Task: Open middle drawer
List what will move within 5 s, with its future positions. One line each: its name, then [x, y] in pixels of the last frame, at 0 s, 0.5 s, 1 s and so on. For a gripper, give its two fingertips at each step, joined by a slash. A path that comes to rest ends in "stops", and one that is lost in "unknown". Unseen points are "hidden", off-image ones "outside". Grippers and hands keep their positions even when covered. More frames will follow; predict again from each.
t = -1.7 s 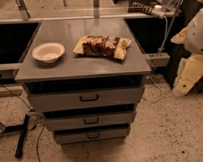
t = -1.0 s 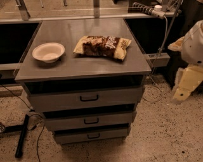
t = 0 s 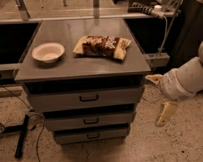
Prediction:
robot gripper: [146, 77]/[157, 126] [144, 81]/[155, 128] [141, 83]/[153, 127] [137, 86]/[150, 127] [132, 92]/[146, 131] [129, 97]/[144, 134] [126, 101]/[138, 137] [123, 106]/[132, 141] [122, 109]/[129, 144] [121, 112]/[127, 147] [121, 110]/[124, 145]

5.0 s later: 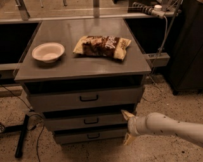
grey drawer with black handle: [90, 118] [90, 118] [90, 118] [90, 118] [90, 118] [90, 118] [90, 118] [90, 118] [90, 118] [90, 120] [90, 122]
robot gripper: [121, 110]/[124, 145] [122, 108]/[123, 143] [122, 106]/[122, 140] [122, 105]/[121, 137] [121, 105]/[119, 135] [120, 105]/[118, 134] [118, 105]/[118, 132] [118, 106]/[117, 129] [115, 108]/[115, 122] [116, 113]/[116, 123] [117, 116]/[116, 125]

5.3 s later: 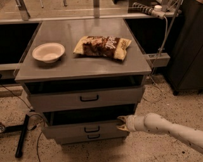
robot gripper: [117, 118]/[117, 127] [117, 117]/[117, 127] [117, 116]/[117, 126] [118, 114]/[118, 132] [119, 115]/[118, 126] [119, 118]/[118, 127] [119, 119]/[118, 127] [118, 121]/[118, 129] [118, 123]/[118, 130] [118, 121]/[118, 132] [118, 118]/[118, 137]

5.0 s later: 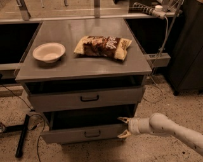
grey drawer with black handle: [91, 125] [91, 125] [91, 125] [91, 126] [91, 127] [91, 128] stops
robot gripper: [118, 118]/[118, 137] [120, 108]/[121, 140] [120, 111]/[121, 144] [119, 116]/[119, 145] [116, 121]/[116, 139] [116, 127]/[116, 139] [116, 132]/[117, 143] [116, 132]/[117, 142] [116, 130]/[117, 143] [116, 128]/[117, 144] [116, 125]/[117, 145]

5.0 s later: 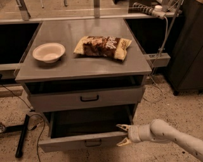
grey drawer with black handle: [91, 129] [91, 131] [91, 131] [91, 132] [91, 133] [91, 134] [91, 134] [91, 134] [91, 133] [91, 134] [92, 136]
robot gripper: [116, 125]/[117, 145] [116, 130]/[117, 142] [116, 133]/[117, 144] [117, 134]/[117, 145] [117, 136]/[118, 146] [118, 137]/[118, 148] [118, 137]/[118, 148] [117, 134]/[118, 148] [117, 132]/[118, 148] [120, 135]/[121, 150] [124, 138]/[124, 152]

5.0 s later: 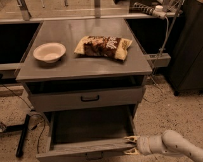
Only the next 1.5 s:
robot gripper: [124, 138]/[124, 152] [126, 145]/[127, 156] [126, 145]/[127, 156] [127, 140]/[127, 156]

